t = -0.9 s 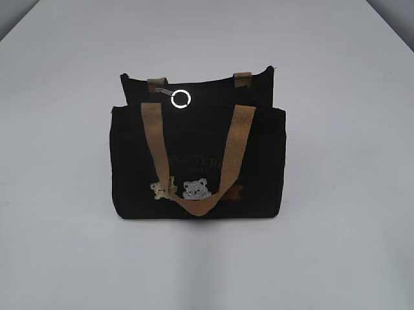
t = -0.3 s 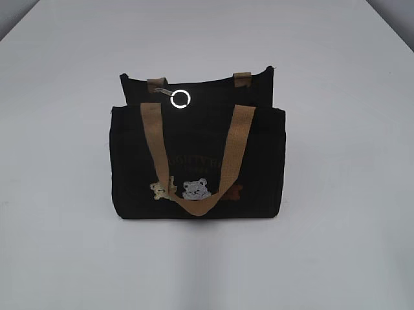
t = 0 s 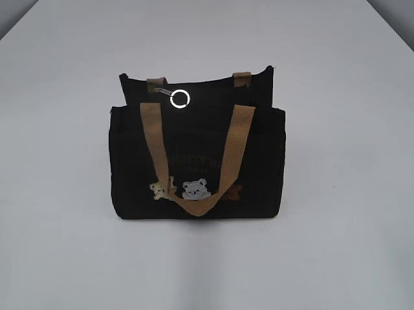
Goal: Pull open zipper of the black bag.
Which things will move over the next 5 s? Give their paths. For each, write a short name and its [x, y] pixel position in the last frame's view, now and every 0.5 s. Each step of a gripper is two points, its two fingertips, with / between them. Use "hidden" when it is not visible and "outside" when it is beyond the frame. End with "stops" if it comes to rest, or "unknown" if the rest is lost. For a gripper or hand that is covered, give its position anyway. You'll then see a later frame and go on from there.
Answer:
robot's left gripper: outside outside [85, 108]/[97, 124] [136, 116]/[146, 133] [151, 129]/[153, 132] stops
robot's right gripper: outside outside outside outside [326, 131]/[340, 105] [184, 99]/[190, 77] [178, 108]/[183, 87] [174, 100]/[175, 97] [180, 78]/[181, 76] [180, 94]/[186, 78] [185, 106]/[188, 97]

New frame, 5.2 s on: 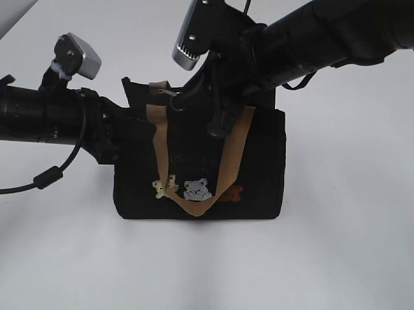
metal zipper pull with ring: [174, 99] [180, 96] [213, 88] [257, 92] [275, 97] [268, 101] stops
robot's left gripper: [152, 129]/[154, 132] [152, 129]/[154, 132] [155, 129]/[157, 132] [155, 130]/[156, 132] [135, 124]/[150, 135] [58, 133]/[74, 137] outside outside outside outside outside
robot's right gripper: [185, 106]/[187, 97] [185, 100]/[185, 100] [227, 92]/[227, 92] [294, 94]/[294, 94] [284, 109]/[298, 106] [377, 140]/[397, 138] outside outside outside outside outside

